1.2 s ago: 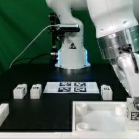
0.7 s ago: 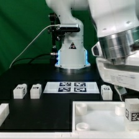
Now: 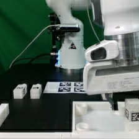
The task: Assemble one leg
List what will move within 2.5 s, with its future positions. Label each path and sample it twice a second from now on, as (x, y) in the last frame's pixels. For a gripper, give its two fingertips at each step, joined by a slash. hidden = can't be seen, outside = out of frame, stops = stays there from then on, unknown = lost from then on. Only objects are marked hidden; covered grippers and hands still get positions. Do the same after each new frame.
white table leg with marker tags: (133, 114) (132, 114) (132, 114) (134, 115) (126, 114) (126, 114)
white square tabletop with sockets: (106, 118) (106, 118) (106, 118) (105, 113) (103, 117) (103, 117)
gripper: (119, 109)/outside (123, 111)/outside (126, 109)/(138, 111) (134, 106)/(136, 112) (134, 105)/(132, 111) (136, 100)/(133, 112)

